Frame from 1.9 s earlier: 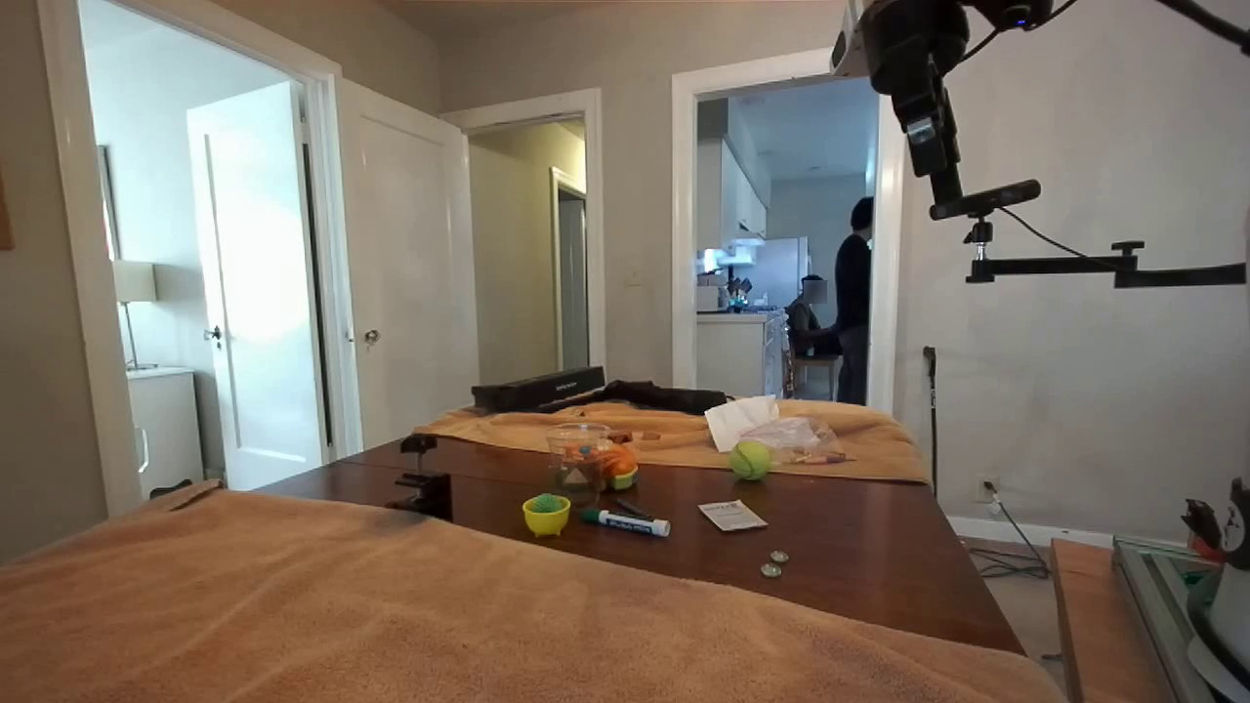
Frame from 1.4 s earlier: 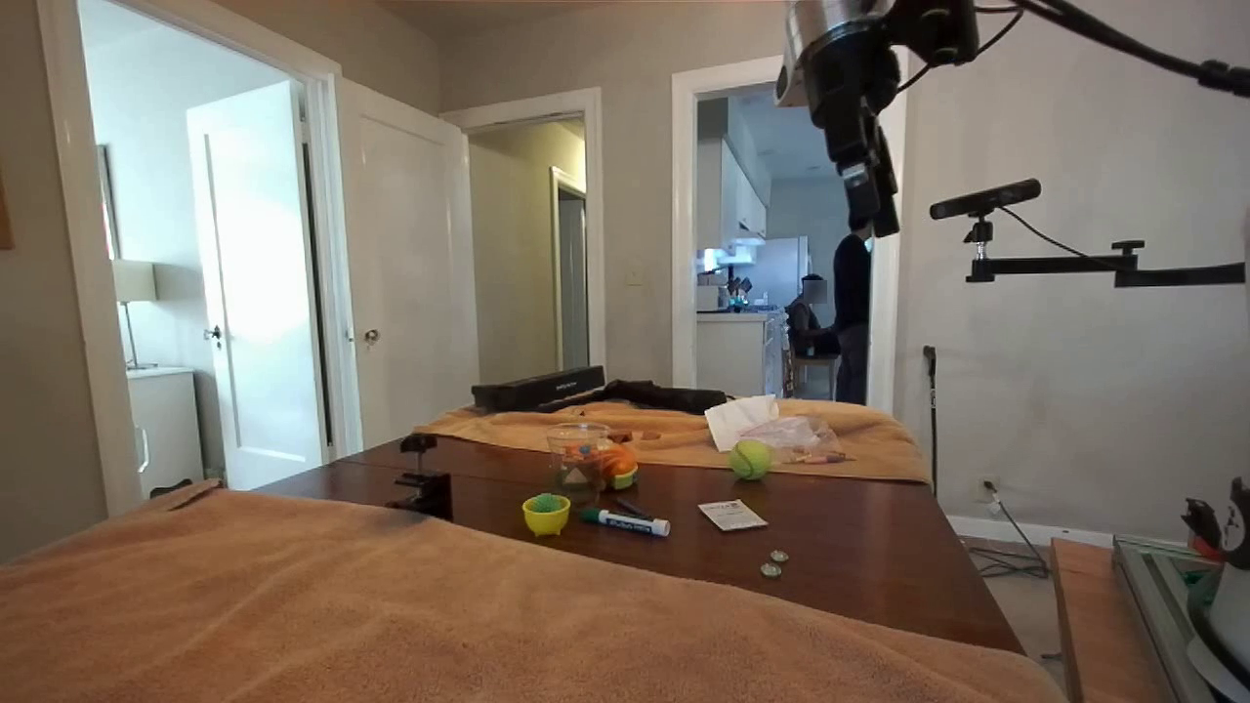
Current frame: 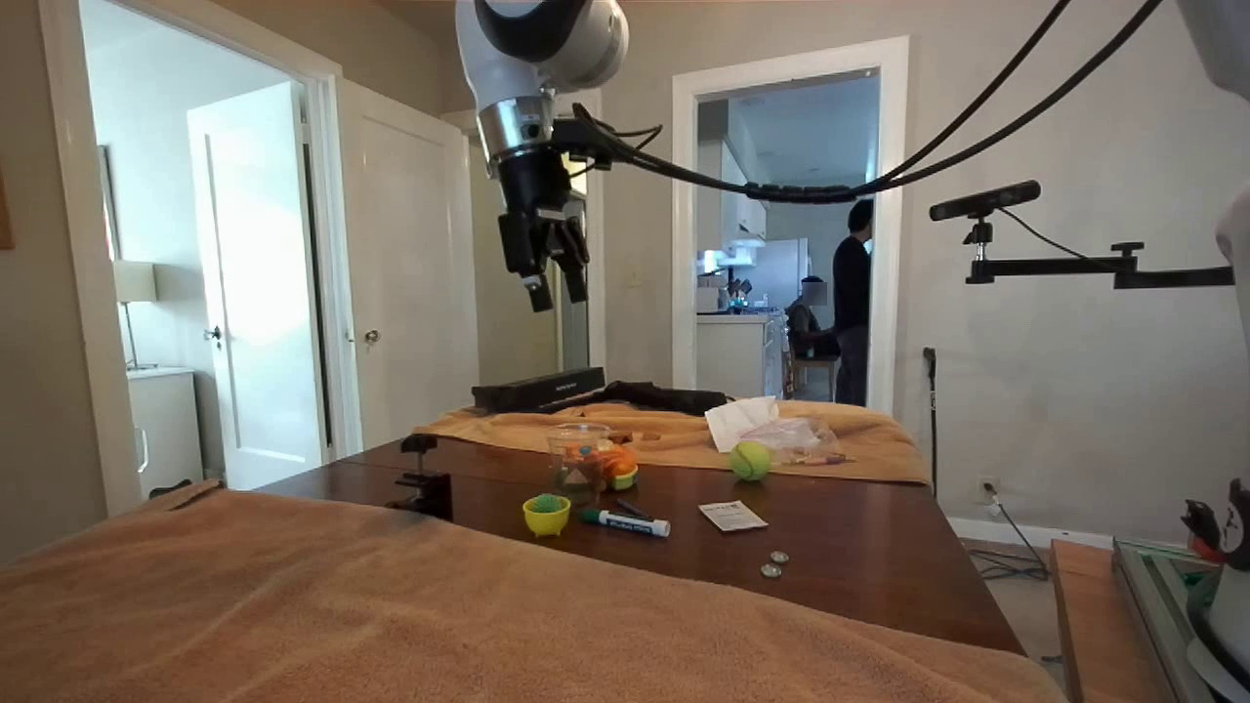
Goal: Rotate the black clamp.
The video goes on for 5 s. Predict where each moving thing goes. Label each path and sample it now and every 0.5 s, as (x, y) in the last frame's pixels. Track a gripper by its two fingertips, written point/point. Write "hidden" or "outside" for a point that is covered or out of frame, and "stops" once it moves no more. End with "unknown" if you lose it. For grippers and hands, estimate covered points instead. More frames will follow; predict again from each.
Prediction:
gripper: (580, 300)/(547, 310) (577, 301)/(542, 311) (551, 343)/(510, 356) (501, 386)/(457, 400) (465, 398)/(422, 412) (455, 412)/(414, 427) (445, 424)/(405, 439) (437, 440)/(407, 453) stops

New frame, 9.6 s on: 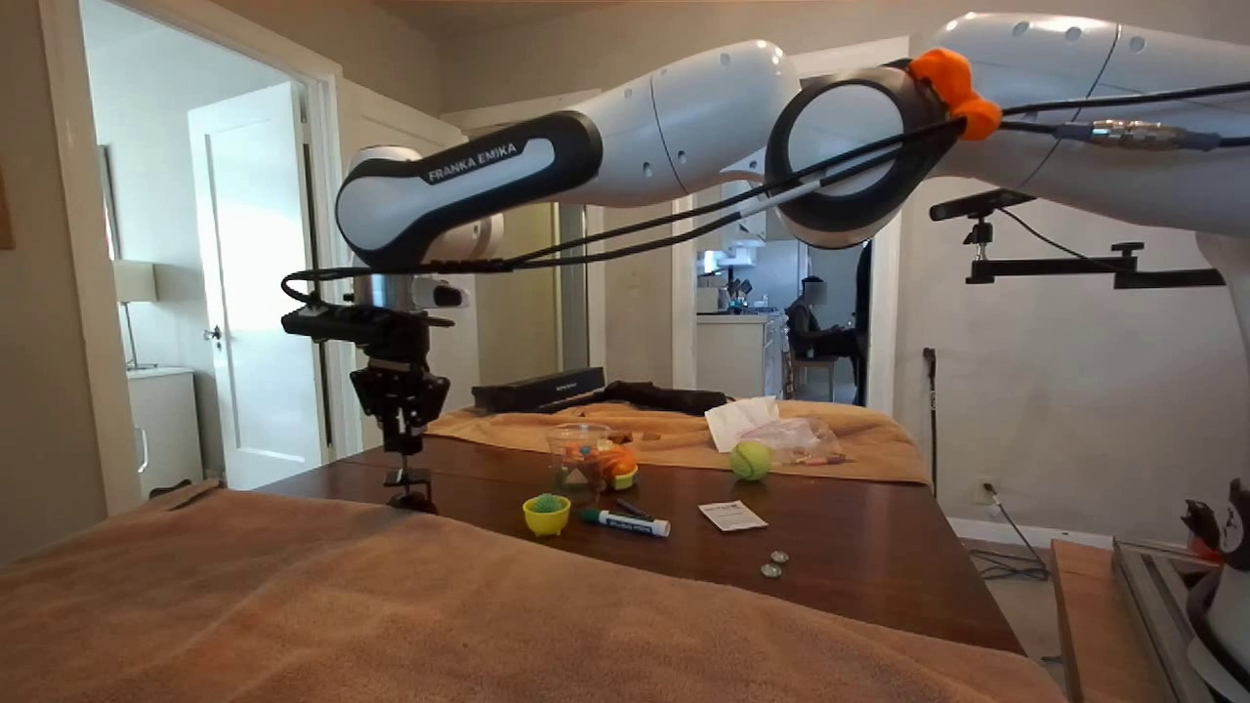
gripper: (415, 451)/(396, 447) (402, 450)/(388, 442) (399, 448)/(393, 439) (387, 452)/(388, 441) (385, 455)/(388, 443) (381, 465)/(383, 443) (380, 441)/(358, 415) (408, 417)/(362, 400) (422, 414)/(367, 402) (444, 426)/(370, 428) (457, 417)/(376, 426)

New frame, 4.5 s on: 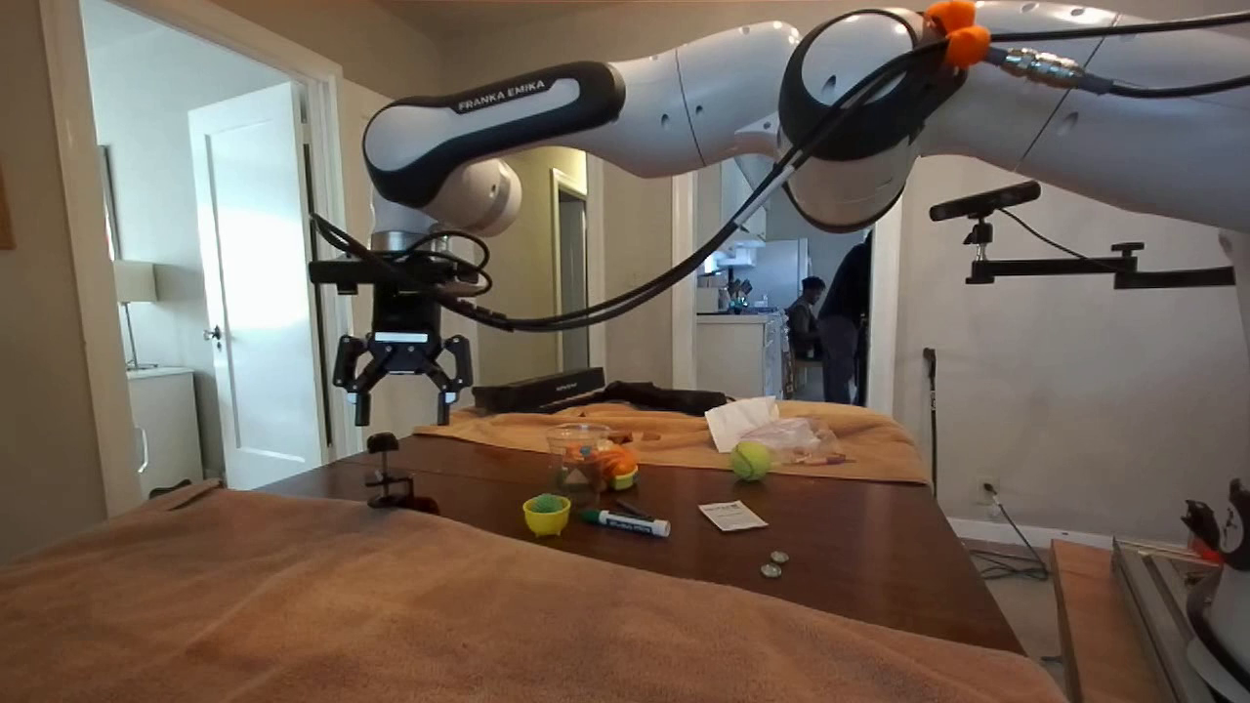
gripper: (443, 426)/(369, 427) (457, 418)/(376, 426) (463, 415)/(384, 426) (448, 409)/(375, 421) (445, 410)/(375, 422) (441, 409)/(382, 422) (426, 411)/(377, 429) (419, 419)/(370, 439) (414, 427)/(368, 446) stops

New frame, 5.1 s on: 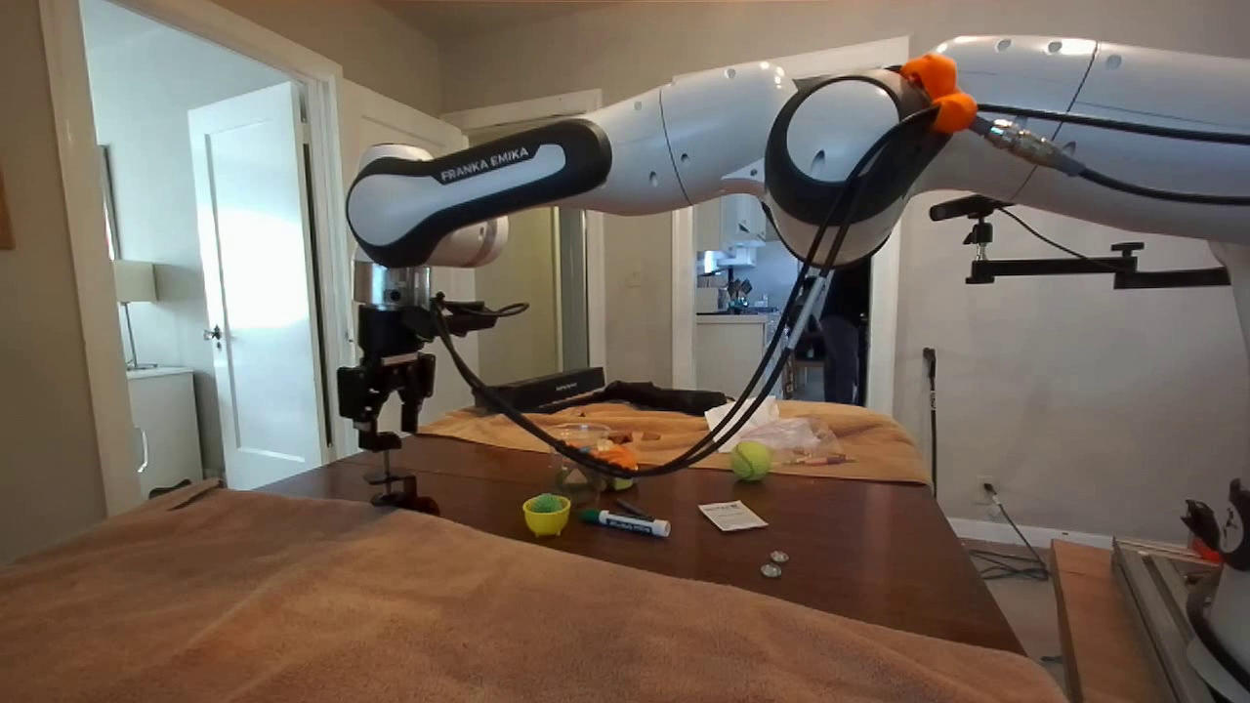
gripper: (410, 431)/(371, 447) (413, 426)/(370, 445) (416, 424)/(371, 445) (415, 425)/(370, 445) (417, 434)/(379, 456) (411, 432)/(376, 453) (400, 439)/(375, 455) (398, 444)/(377, 459) (396, 446)/(378, 458) (413, 443)/(387, 455) (428, 446)/(398, 457)

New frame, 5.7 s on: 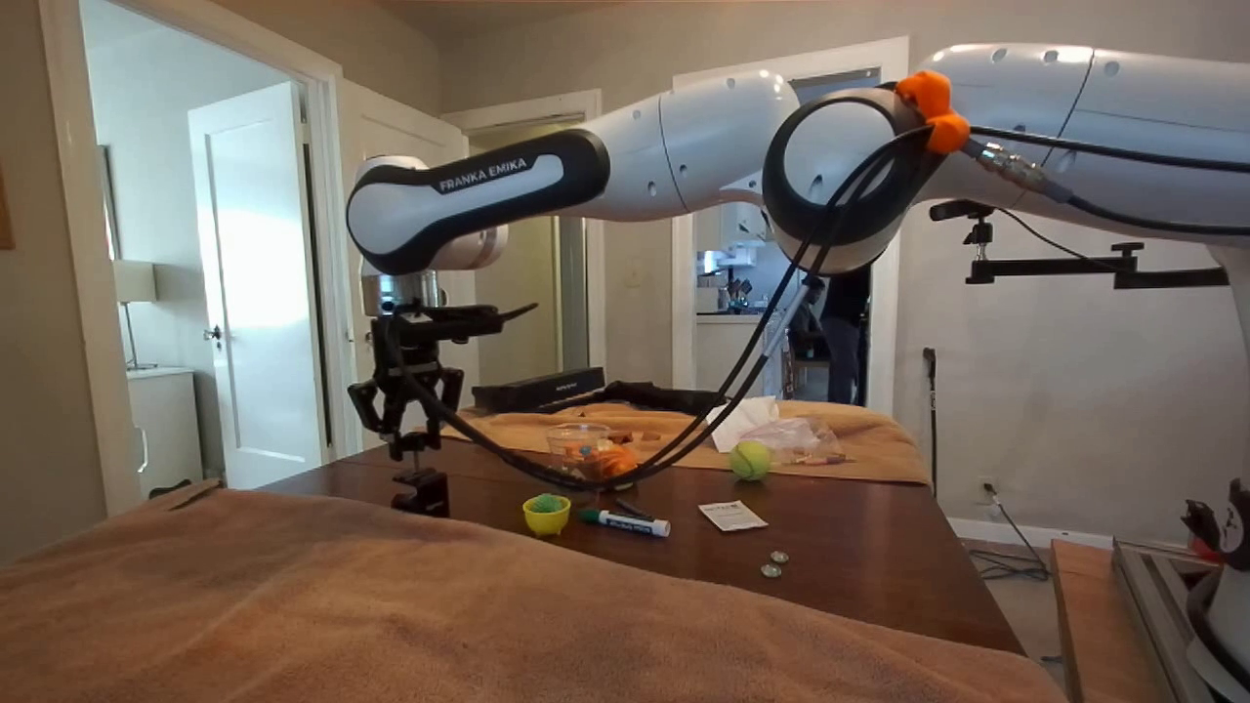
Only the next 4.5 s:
gripper: (435, 448)/(402, 458) (434, 450)/(397, 457) (428, 453)/(390, 460) (425, 451)/(388, 457) (423, 450)/(387, 450) (424, 451)/(392, 448) (428, 452)/(399, 448) (430, 460)/(404, 456) (427, 468)/(395, 464) (416, 466)/(356, 456)

